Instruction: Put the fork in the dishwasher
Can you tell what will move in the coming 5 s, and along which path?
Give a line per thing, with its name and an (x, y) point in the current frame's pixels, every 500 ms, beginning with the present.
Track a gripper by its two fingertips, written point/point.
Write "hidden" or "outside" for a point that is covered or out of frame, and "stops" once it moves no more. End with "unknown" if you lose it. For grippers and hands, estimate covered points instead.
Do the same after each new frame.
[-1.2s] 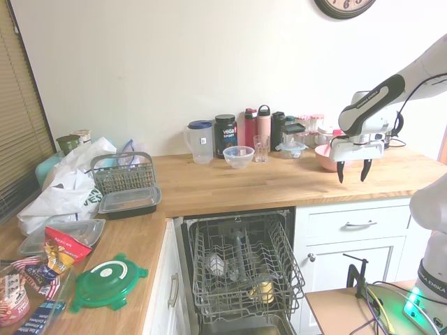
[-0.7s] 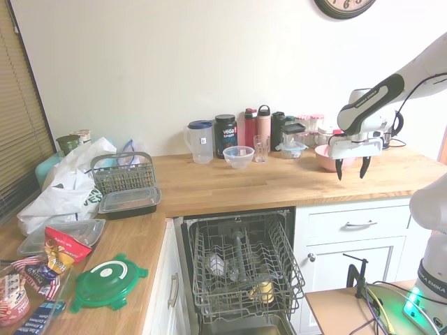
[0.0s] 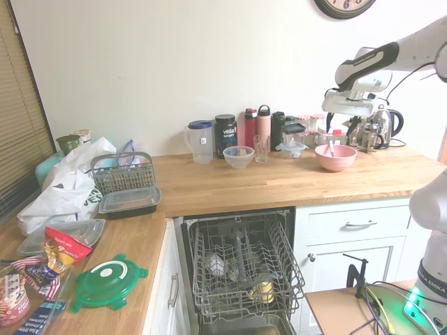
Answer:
silver metal fork: (332, 152) (332, 152) (332, 152) (332, 152) (334, 152) (336, 152) (337, 147) (333, 143) (328, 141) (311, 155) (289, 175)
gripper: (347, 137)/(328, 134) (340, 143)/(323, 140) (340, 151)/(323, 148) (340, 155)/(324, 153) (338, 155)/(328, 154) (337, 156)/(333, 156) (335, 153)/(334, 153) (338, 134)/(337, 133) (330, 126)/(329, 126) (314, 144)/(313, 144) (285, 161)/(284, 162)

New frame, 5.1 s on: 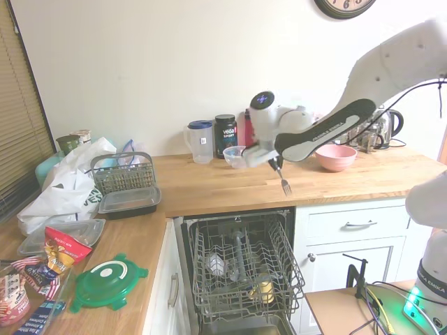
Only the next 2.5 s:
silver metal fork: (283, 181) (284, 204) (277, 221) (260, 233) (262, 235) (265, 237)
gripper: (278, 166)/(278, 166) (275, 188)/(275, 188) (269, 207)/(269, 207) (251, 220)/(251, 220) (253, 223)/(253, 224) (256, 223)/(256, 224)

